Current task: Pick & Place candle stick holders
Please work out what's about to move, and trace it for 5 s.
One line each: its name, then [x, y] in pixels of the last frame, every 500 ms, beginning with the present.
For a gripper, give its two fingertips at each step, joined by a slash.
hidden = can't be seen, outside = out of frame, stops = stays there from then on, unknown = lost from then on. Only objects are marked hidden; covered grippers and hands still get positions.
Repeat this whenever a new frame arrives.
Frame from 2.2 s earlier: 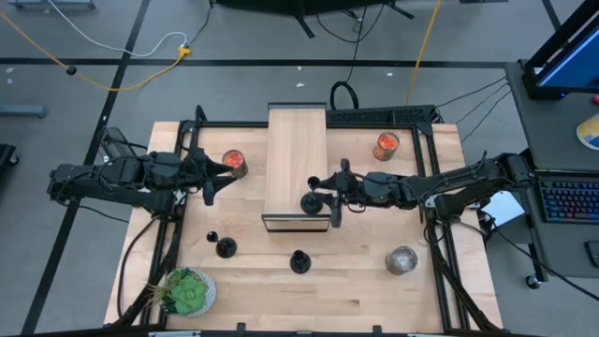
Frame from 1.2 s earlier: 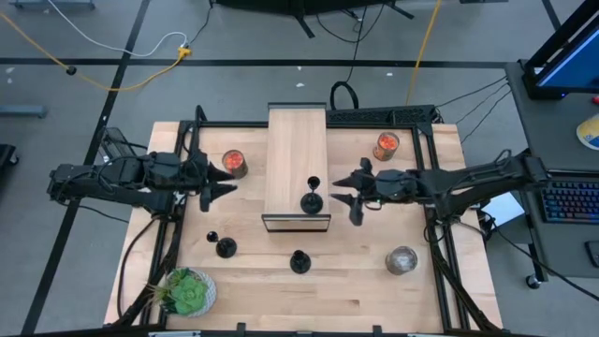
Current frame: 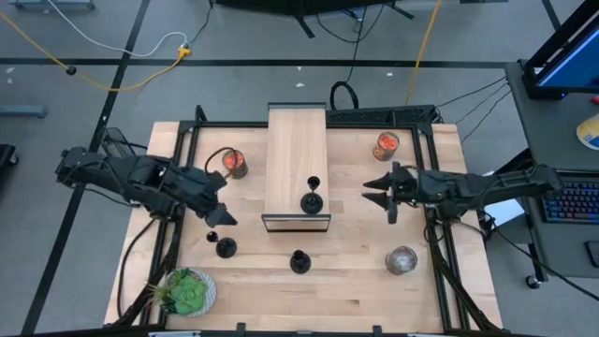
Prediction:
robot's left gripper: [232, 218]/[237, 223] [204, 224]/[214, 229] [199, 224]/[210, 231] [198, 226]/[209, 233] [196, 227]/[208, 233] [196, 229]/[208, 234] [198, 230]/[210, 235] [199, 230]/[211, 236] [204, 233]/[209, 237] [212, 236]/[213, 236] [216, 241]/[216, 242]

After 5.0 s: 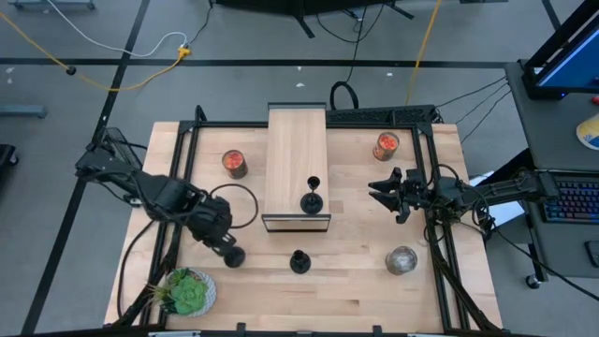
black candlestick holder: [227, 251] [248, 229] [260, 208] [265, 193] [280, 188] [282, 188] [281, 193] stops
robot's left gripper: [216, 241]/[216, 242] [229, 221]/[230, 221] [235, 198]/[236, 198] [247, 183]/[248, 183] [262, 174]/[263, 174] [268, 177]/[268, 178] [266, 183]/[267, 183] [266, 182]/[266, 183] stops

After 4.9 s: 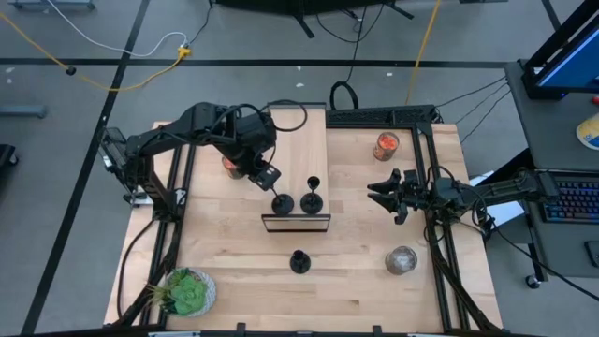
robot's left gripper: [263, 178]/[266, 180] [263, 174]/[265, 175] [253, 169]/[255, 171] [246, 189]/[248, 192] [228, 204]/[230, 206] [218, 205]/[220, 207] [211, 203]/[212, 206] [209, 214]/[210, 217] [213, 230]/[213, 233] [219, 222]/[218, 225] [215, 216]/[214, 220]
robot's right gripper: [369, 193]/[369, 186] [369, 193]/[368, 186] [369, 193]/[369, 186] [372, 196]/[370, 189] [376, 209]/[371, 200] [350, 233]/[348, 221] [320, 260]/[320, 247] [300, 268]/[300, 255] [299, 260]/[300, 250] stops

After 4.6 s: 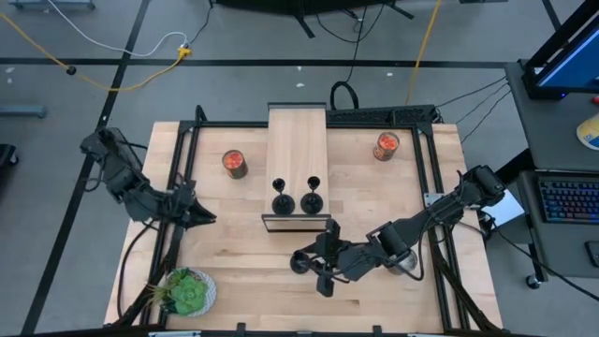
robot's right gripper: [298, 262]/[300, 252] [294, 257]/[297, 248] [298, 259]/[302, 252] [301, 255]/[307, 249] [300, 255]/[308, 249] [300, 255]/[307, 250] [299, 256]/[307, 251] [302, 251]/[309, 247] [305, 249]/[308, 248] [307, 253]/[307, 253] [307, 255]/[307, 255]

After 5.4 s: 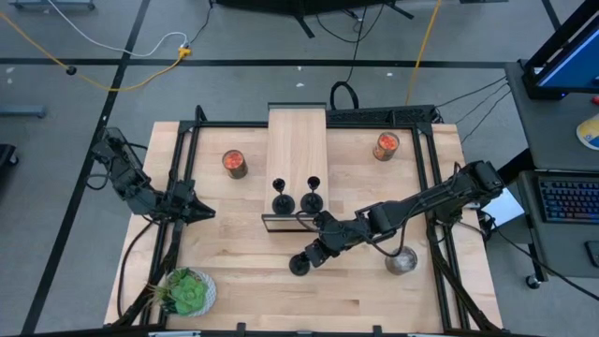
black candlestick holder: [303, 262] [302, 263] [301, 265] [301, 267] [309, 266] [329, 258] [356, 236] [367, 200] [363, 164] [343, 146] [317, 154]
robot's left gripper: [216, 213]/[215, 216] [216, 213]/[215, 216] [216, 213]/[215, 216] [216, 213]/[215, 216] [216, 212]/[215, 215] [216, 212]/[215, 215] [216, 212]/[215, 215] [217, 206]/[217, 209] [217, 200]/[217, 202] stops
robot's right gripper: [307, 255]/[308, 255] [303, 257]/[306, 255] [303, 261]/[306, 260] [309, 260]/[311, 259] [327, 257]/[328, 257] [341, 253]/[342, 253] [370, 230]/[370, 230] [377, 189]/[377, 189] [380, 156]/[381, 156] [366, 138]/[366, 138] [341, 142]/[341, 142]

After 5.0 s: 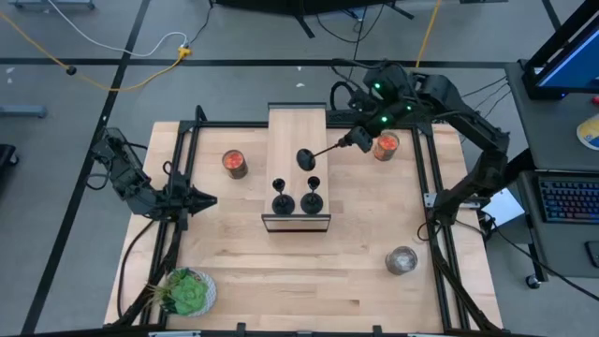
black candlestick holder: [317, 154] [307, 168] [306, 173] [307, 175] stops
robot's right gripper: [341, 142]/[341, 142] [327, 154]/[327, 153] [325, 160]/[325, 160] [325, 161]/[325, 160] [324, 162]/[325, 161] [323, 162]/[323, 160] [318, 159]/[319, 157] [312, 165]/[313, 163] [309, 162]/[309, 161] stops

